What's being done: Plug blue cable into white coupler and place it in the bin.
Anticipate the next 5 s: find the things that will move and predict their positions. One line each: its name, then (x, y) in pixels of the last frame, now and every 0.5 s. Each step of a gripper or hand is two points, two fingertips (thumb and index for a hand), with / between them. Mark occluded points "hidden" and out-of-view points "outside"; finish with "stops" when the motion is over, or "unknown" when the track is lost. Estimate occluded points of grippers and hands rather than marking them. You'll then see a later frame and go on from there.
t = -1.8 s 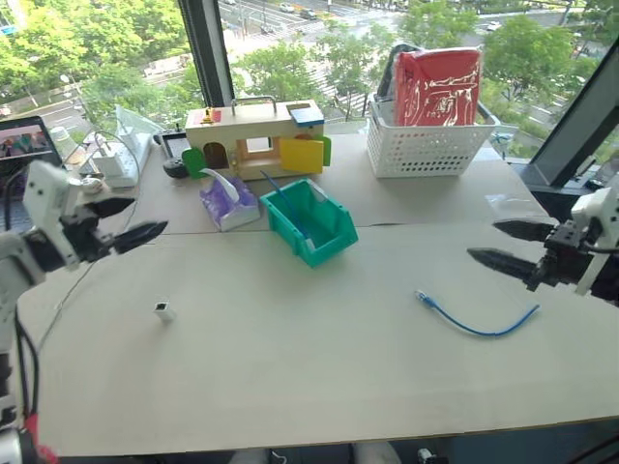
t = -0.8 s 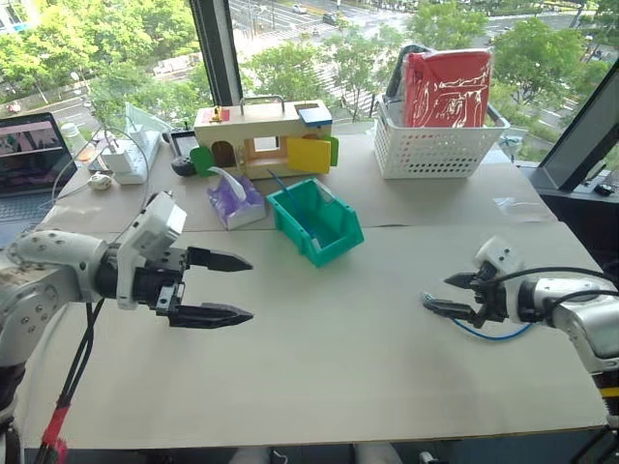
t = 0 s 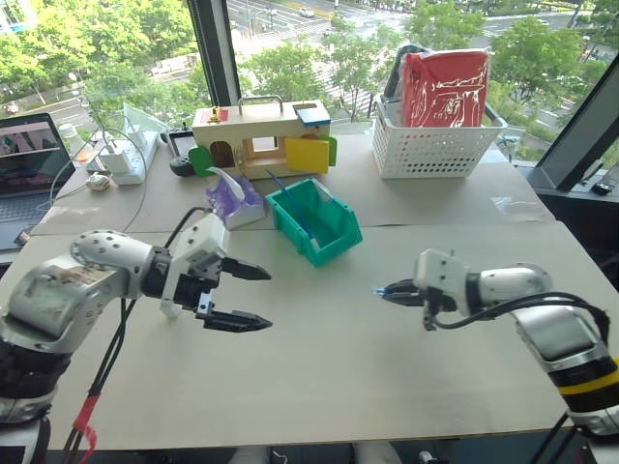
blue network cable: (437, 293) (373, 309) (372, 309) (372, 309) (375, 309) (379, 308) (394, 293) (428, 232) (456, 196) stops
left gripper: (272, 277)/(273, 324) (317, 306)/(319, 352) (325, 327)/(329, 349) (323, 324)/(329, 343) (321, 328)/(324, 338) (326, 329)/(328, 337) (344, 310)/(348, 318) (372, 263)/(377, 271) (392, 240)/(396, 247) (391, 237)/(398, 249) (383, 232)/(393, 250)
right gripper: (383, 289)/(381, 297) (328, 333)/(328, 339) (323, 331)/(324, 337) (323, 331)/(324, 337) (326, 328)/(326, 336) (331, 326)/(330, 342) (387, 239)/(378, 259) (432, 240)/(424, 250) (429, 252)/(424, 254) (417, 237)/(413, 239) (414, 231)/(410, 234)

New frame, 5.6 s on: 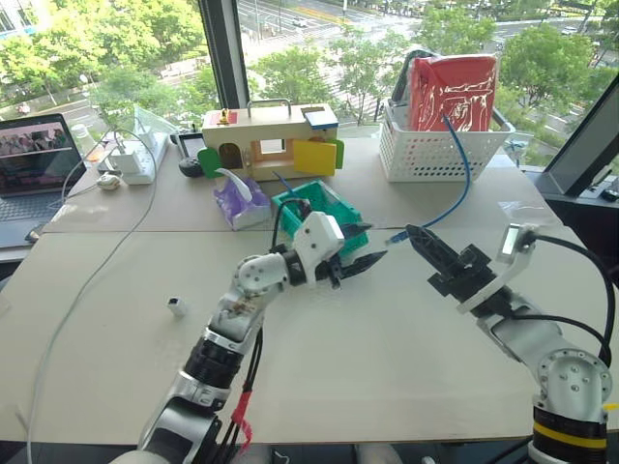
blue network cable: (455, 193) (446, 188) (436, 180) (427, 174) (426, 175) (425, 175) (426, 174) (426, 181) stops
small white coupler: (169, 309) (169, 309) (169, 309) (169, 309) (169, 309) (167, 309) (180, 304) (242, 289) stops
left gripper: (373, 225)/(388, 250) (295, 237)/(316, 270) (225, 266)/(245, 296) (163, 289)/(185, 316) (169, 294)/(185, 316) (177, 302)/(186, 314) (189, 298)/(198, 304) (245, 280)/(256, 284) (236, 288)/(253, 301) (227, 295)/(249, 318) (227, 291)/(238, 325)
right gripper: (409, 225)/(406, 229) (404, 219)/(400, 221) (395, 213)/(391, 216) (389, 208)/(385, 211) (387, 208)/(383, 211) (386, 209)/(382, 212) (386, 210)/(383, 213) stops
human hand: outside outside outside outside outside (21, 250)/(38, 224) (24, 246)/(37, 221) (2, 221)/(14, 213) outside outside outside

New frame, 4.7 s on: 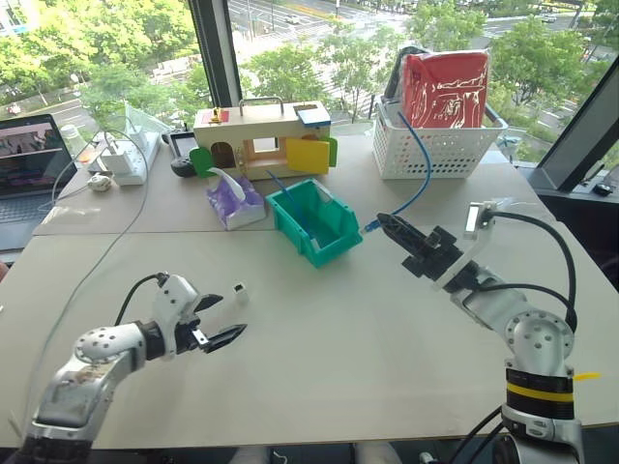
blue network cable: (419, 180) (428, 180) (438, 181) (439, 182) (436, 180) (432, 181) (426, 183) (426, 183) (429, 183) (433, 183) (445, 186)
small white coupler: (241, 293) (241, 293) (241, 293) (239, 292) (254, 276) (274, 290) (274, 299) hidden (274, 300) stops
left gripper: (223, 298)/(248, 325) (234, 287)/(242, 321) (252, 275)/(250, 310) (248, 290)/(246, 302) (262, 276)/(266, 283) (280, 287)/(286, 296) (279, 298)/(292, 309) (265, 295)/(291, 319) (250, 298)/(262, 328) (266, 284)/(259, 324) (286, 285)/(278, 320)
right gripper: (380, 213)/(377, 217) (386, 214)/(383, 217) (394, 214)/(390, 217) (395, 213)/(391, 216) (393, 212)/(389, 216) (388, 214)/(384, 217) (383, 216)/(379, 219) (383, 215)/(380, 218) (385, 215)/(381, 218) (388, 215)/(384, 218) (398, 215)/(395, 218)

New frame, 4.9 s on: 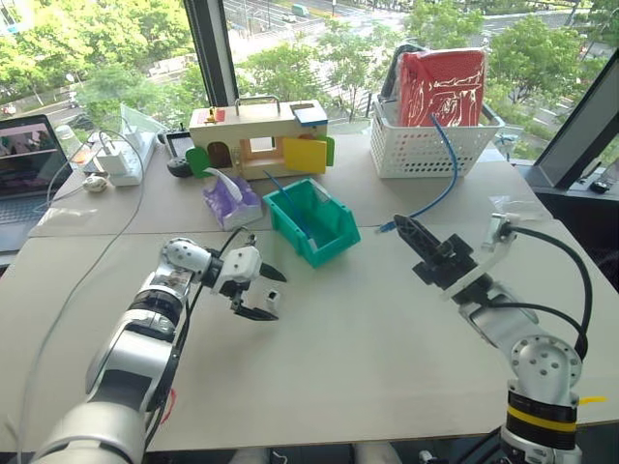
blue network cable: (444, 185) (447, 184) (433, 191) (407, 225) (393, 252) (386, 254) (389, 257) (391, 258) (392, 259) (389, 258) (379, 252)
small white coupler: (274, 300) (277, 298) (301, 302) (336, 310) (342, 310) stops
left gripper: (287, 281)/(279, 319) (284, 294)/(280, 316) (304, 300)/(306, 313) (337, 308)/(342, 321) (341, 308)/(348, 321) stops
right gripper: (398, 215)/(394, 218) (400, 215)/(396, 217) (389, 223)/(385, 226) (371, 257)/(368, 261) (361, 284)/(357, 288) (355, 286)/(351, 290) stops

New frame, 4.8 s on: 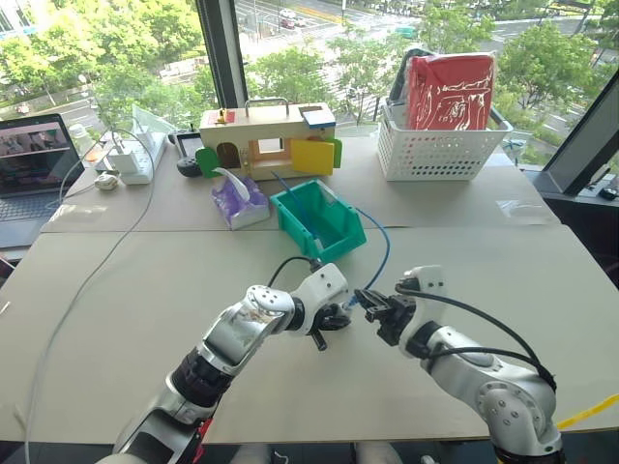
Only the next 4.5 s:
blue network cable: (383, 254) (373, 249) (361, 247) (354, 250) (355, 254) (355, 258) (389, 209) (359, 143) (309, 169) (288, 198)
small white coupler: (345, 311) (344, 311) (343, 312) (344, 314) (345, 318) (344, 322) (371, 280) (364, 218) (329, 229) (317, 244)
left gripper: (344, 309)/(351, 323) (344, 309)/(350, 323) (343, 310)/(350, 324) (343, 312)/(350, 327) (345, 316)/(351, 331) (340, 314)/(357, 337) (320, 296)/(342, 323) (302, 275)/(325, 300) (267, 270)/(295, 289) (229, 250)/(260, 271)
right gripper: (358, 289)/(354, 293) (356, 288)/(352, 292) (351, 290)/(347, 294) (348, 293)/(344, 297) (349, 297)/(344, 301) (347, 301)/(343, 305) (377, 255)/(373, 259) (366, 190)/(361, 194) (327, 205)/(323, 210) (331, 157)/(308, 177)
human hand: outside outside outside outside (15, 276)/(3, 261) (19, 268)/(3, 258) (21, 260)/(2, 255) (15, 260)/(1, 256) (12, 262)/(0, 257) outside

